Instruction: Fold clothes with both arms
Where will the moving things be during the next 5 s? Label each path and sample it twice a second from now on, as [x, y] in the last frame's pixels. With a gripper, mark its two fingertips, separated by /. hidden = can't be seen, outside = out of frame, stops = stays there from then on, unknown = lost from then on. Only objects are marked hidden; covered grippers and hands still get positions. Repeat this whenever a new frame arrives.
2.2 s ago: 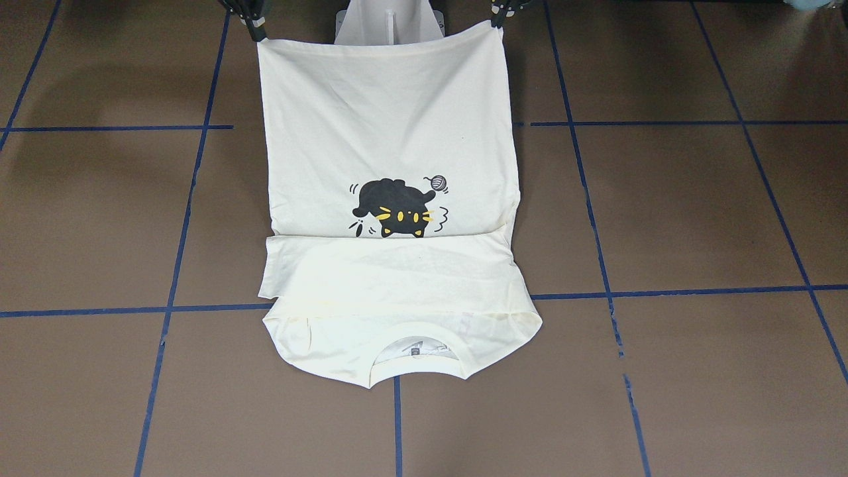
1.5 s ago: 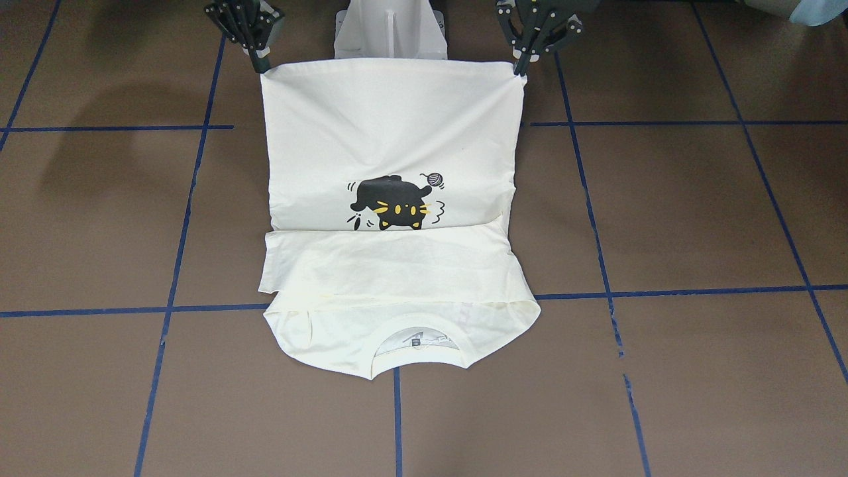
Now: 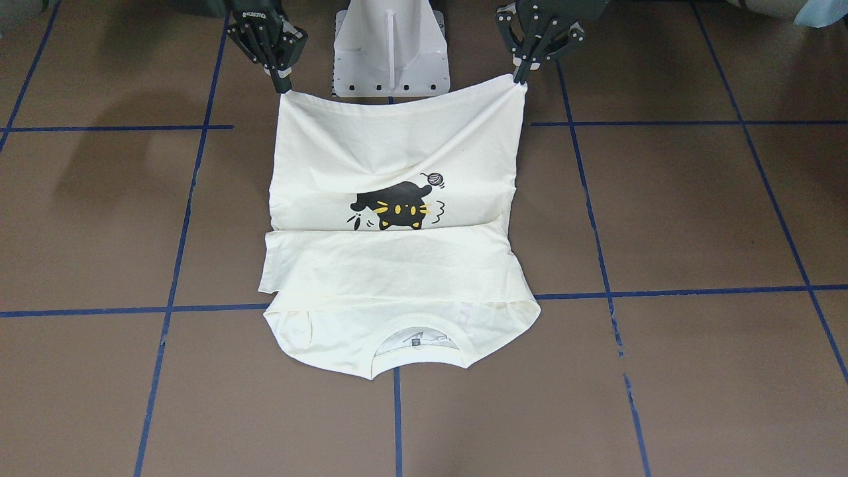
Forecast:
white T-shirt with cat print: [398, 232] [398, 238] [398, 243] [398, 252] [400, 269] [400, 277] stops
robot's left gripper: [518, 83]/[518, 83] [519, 87]/[518, 87] [535, 118]/[534, 118] [543, 180]/[542, 180] [540, 252]/[539, 252] [541, 295]/[540, 295] [546, 306]/[544, 306] [561, 275]/[523, 266] [563, 221]/[523, 209] [540, 207]/[512, 200] [524, 203]/[497, 196]
robot's right gripper: [286, 92]/[285, 92] [288, 105]/[288, 105] [263, 124]/[262, 124] [245, 181]/[245, 181] [246, 245]/[245, 245] [255, 299]/[255, 299] [257, 318]/[256, 318] [263, 300]/[227, 298] [267, 289]/[212, 289] stops

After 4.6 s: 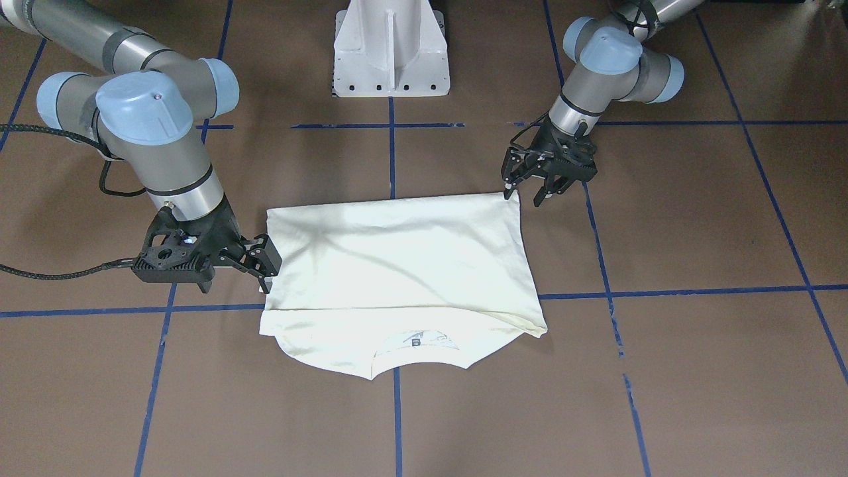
white T-shirt with cat print: [400, 278] [400, 278] [400, 278] [409, 285] [442, 309] [475, 333] [492, 346] [495, 347] stops
robot's left gripper: [534, 205]/[506, 198] [522, 201]/[495, 195] [515, 199]/[492, 193] [506, 199]/[504, 198] [560, 244]/[559, 244] [620, 379]/[619, 378] [634, 447]/[627, 446] [718, 441]/[658, 423] [730, 424]/[664, 402] stops
robot's right gripper: [268, 289]/[212, 289] [267, 289]/[211, 289] [266, 290]/[211, 289] [266, 290]/[211, 289] [267, 289]/[211, 288] [269, 287]/[213, 287] [283, 280]/[228, 279] [355, 271]/[305, 266] [399, 275]/[371, 267] [403, 280]/[378, 272] [405, 275]/[380, 268]

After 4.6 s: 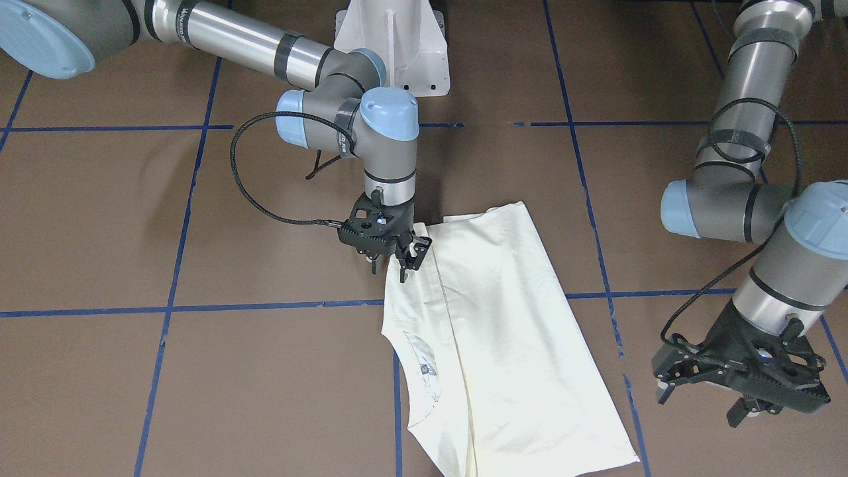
white T-shirt with cat print: [498, 350] [498, 350] [498, 350] [498, 350] [461, 325] [424, 300] [396, 280] [395, 277] stops
robot's right gripper: [403, 279]/[377, 271] [405, 274]/[380, 267] [406, 272]/[382, 265] [404, 269]/[385, 264] [394, 268]/[392, 267] [338, 227]/[337, 227] [317, 171]/[316, 171] [339, 152]/[309, 154] [358, 142]/[318, 151] [356, 142]/[326, 151] [350, 145]/[336, 149]

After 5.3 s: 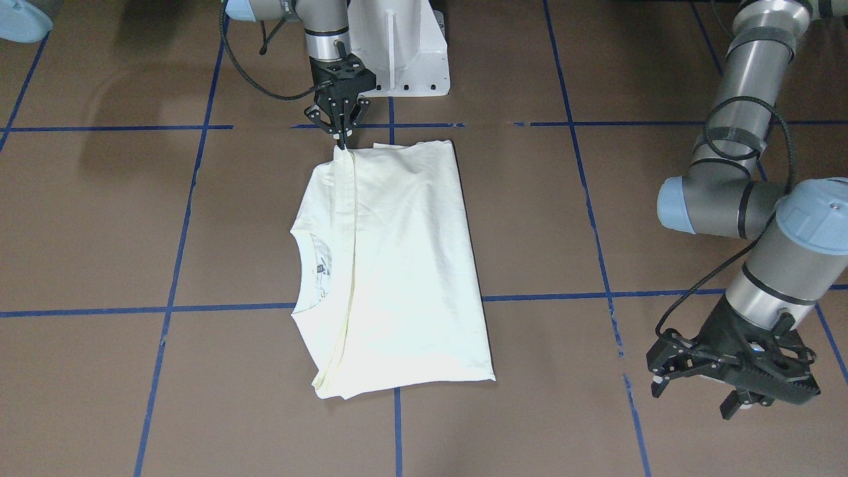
robot's left gripper: [721, 415]/[656, 394] [719, 415]/[654, 394] [711, 412]/[647, 391] [708, 411]/[645, 390] [674, 390]/[615, 371] [582, 301]/[531, 285] [496, 205]/[453, 195] [453, 164]/[428, 162] [453, 152]/[429, 152] stops
robot's right gripper: [344, 148]/[344, 148] [336, 149]/[336, 150] [315, 149]/[315, 149] [332, 137]/[313, 138] [354, 119]/[312, 126] [331, 127]/[286, 137] [309, 131]/[266, 144] [304, 136]/[262, 148] stops

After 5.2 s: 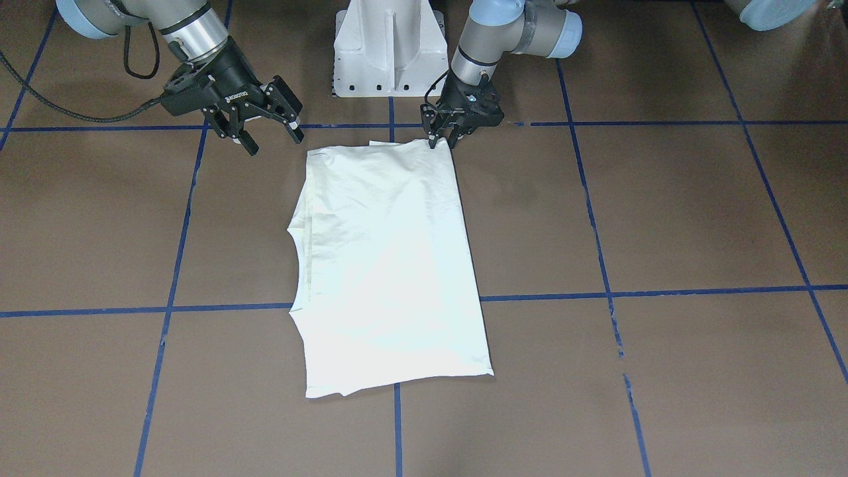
robot's left gripper: [449, 147]/[431, 147] [448, 145]/[431, 145] [439, 145]/[438, 145] [435, 141]/[435, 141] [433, 139]/[432, 139] stops
robot's right gripper: [300, 142]/[259, 153] [299, 145]/[258, 155] [298, 151]/[257, 159] [314, 167]/[285, 164] [338, 182]/[301, 174] [334, 187]/[303, 181] [331, 186]/[301, 181] [328, 187]/[301, 182] [326, 189]/[300, 184] [324, 191]/[304, 186] [318, 189]/[317, 188]

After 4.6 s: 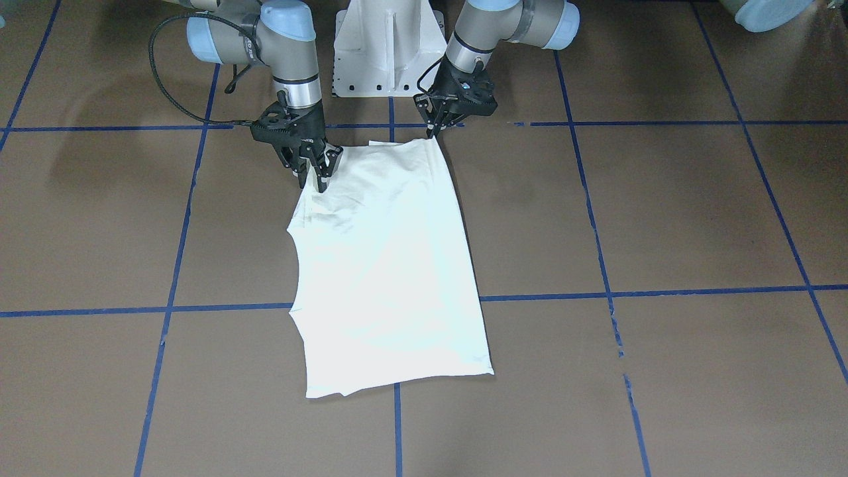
white T-shirt with cat print: [388, 270] [389, 264] [389, 242] [386, 195] [385, 186] [386, 224] [385, 231] [384, 238] stops
robot's left gripper: [430, 138]/[430, 137] [429, 134]/[428, 134] [430, 75]/[429, 75] [443, 29]/[442, 29] [449, 103]/[448, 103] [461, 189]/[460, 189] [463, 235]/[462, 235] [477, 236]/[451, 233] [497, 231]/[447, 221] stops
robot's right gripper: [320, 191]/[309, 188] [320, 187]/[319, 186] [312, 145]/[310, 145] [305, 106]/[303, 106] [314, 162]/[313, 161] [314, 219]/[313, 218] [319, 262]/[317, 261] [337, 262]/[308, 255] [364, 222]/[316, 220] [378, 218]/[331, 220] [377, 244]/[330, 245]

